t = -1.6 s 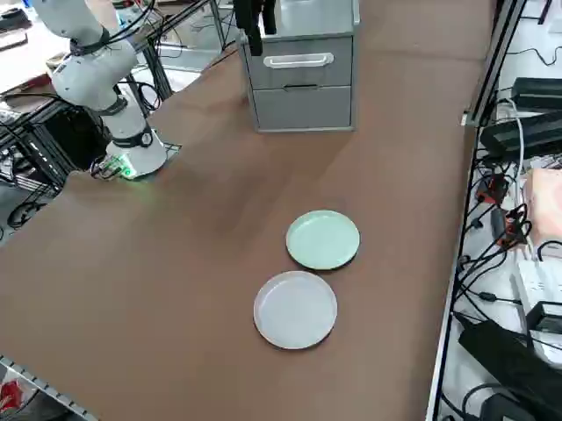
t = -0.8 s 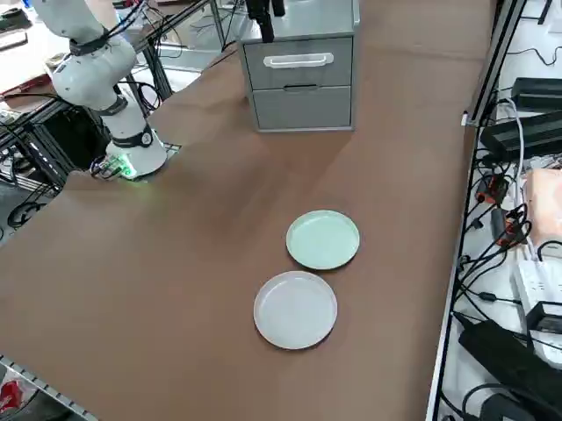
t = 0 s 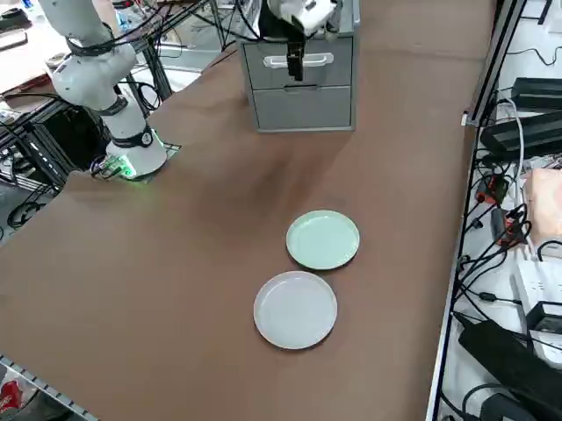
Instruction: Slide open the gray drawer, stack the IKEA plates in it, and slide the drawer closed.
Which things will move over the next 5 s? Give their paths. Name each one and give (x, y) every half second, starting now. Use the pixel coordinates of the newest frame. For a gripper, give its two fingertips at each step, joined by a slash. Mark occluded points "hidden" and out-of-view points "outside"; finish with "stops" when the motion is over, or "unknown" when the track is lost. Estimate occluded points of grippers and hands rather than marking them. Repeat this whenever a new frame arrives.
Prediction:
gray drawer with white handle: (299, 61) (299, 61) (299, 61) (299, 61) (299, 61) (299, 61) (299, 61) (298, 65) (297, 69) (295, 74) (293, 80)
gripper: (298, 77)/(301, 46) (305, 78)/(307, 47) (310, 83)/(312, 53) (305, 86)/(309, 57) (304, 86)/(308, 57) (305, 86)/(308, 57) (303, 89)/(307, 60) (303, 90)/(306, 63) (304, 97)/(305, 69) (301, 112)/(302, 82) (296, 127)/(296, 97)

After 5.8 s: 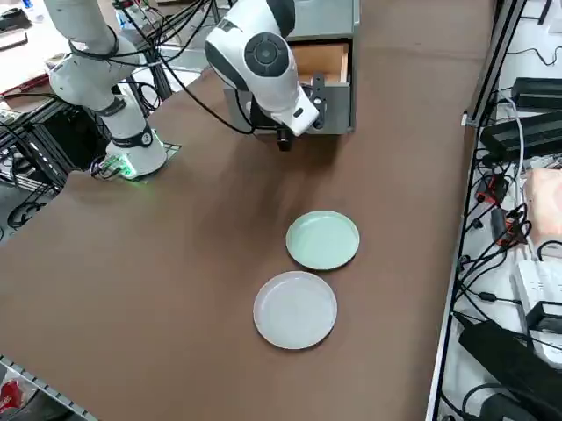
mint green plate: (322, 239) (322, 239) (322, 239) (322, 239) (322, 239) (322, 239) (322, 239) (322, 239) (323, 239) (325, 239) (322, 201)
gripper: (287, 145)/(288, 113) (286, 144)/(286, 110) (281, 160)/(283, 123) (266, 206)/(278, 172) (270, 228)/(293, 203) (274, 246)/(297, 228) (280, 253)/(300, 238) (285, 257)/(303, 245) (290, 256)/(297, 252) (294, 255)/(294, 255) (296, 229)/(296, 229)

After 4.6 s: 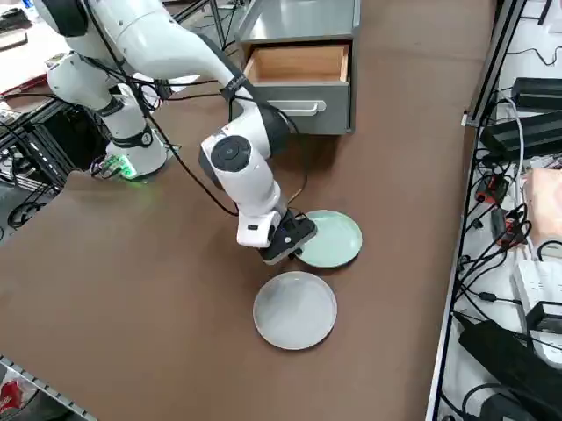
mint green plate: (326, 239) (321, 188) (315, 138) (309, 101) (302, 78) (295, 56) (291, 65) (287, 86) hidden hidden hidden
gripper: (295, 253)/(295, 253) (296, 217)/(296, 217) (291, 164)/(291, 164) (263, 96)/(263, 96) (273, 70)/(273, 70) (277, 64)/(277, 63) (279, 67)/(280, 67) (280, 74)/(283, 67) (283, 77)/(293, 51) (277, 86)/(293, 60) (259, 153)/(287, 125)

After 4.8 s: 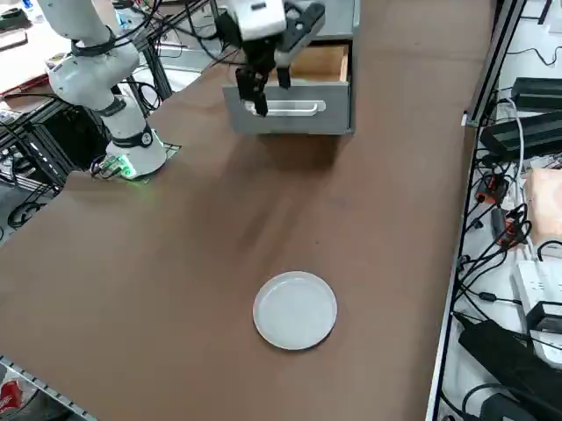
white plate: (295, 310) (295, 310) (295, 310) (295, 310) (295, 310) (294, 310) (293, 311) (293, 298) (299, 246) (305, 194) (310, 138)
gripper: (263, 112)/(287, 85) (255, 201)/(286, 175) (238, 276)/(271, 253) (234, 314)/(265, 294) (232, 324)/(262, 306) (236, 327)/(264, 312) (242, 327)/(263, 316) (253, 323)/(256, 322) (255, 316)/(255, 316) (273, 248)/(273, 248) (283, 154)/(283, 154)

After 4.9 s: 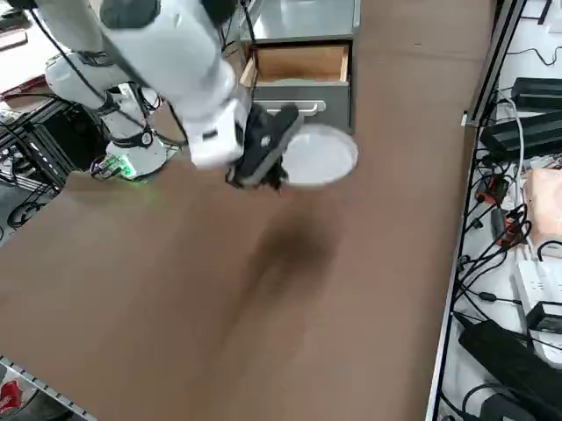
white plate: (310, 155) (311, 86) (306, 54) (299, 60) (299, 71) (299, 81) (298, 88) (297, 93) hidden hidden hidden
gripper: (280, 177)/(280, 177) (290, 97)/(290, 97) (293, 72)/(293, 72) (293, 75)/(293, 75) (296, 74)/(297, 74) (298, 80)/(299, 75) (302, 80)/(305, 60) (291, 105)/(295, 83) (292, 139)/(293, 130) (291, 144)/(291, 143) (299, 127)/(299, 127)

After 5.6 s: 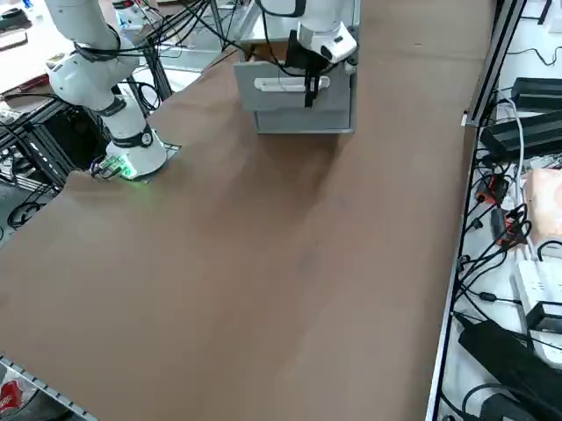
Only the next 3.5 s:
gray drawer with white handle: (293, 77) (295, 71) (297, 65) stops
gripper: (308, 102)/(308, 102) (311, 89)/(311, 89) (313, 80)/(313, 80) (314, 79)/(314, 78) (315, 78)/(315, 78) (323, 74)/(325, 69) (309, 66)/(319, 47) (297, 57)/(311, 37)

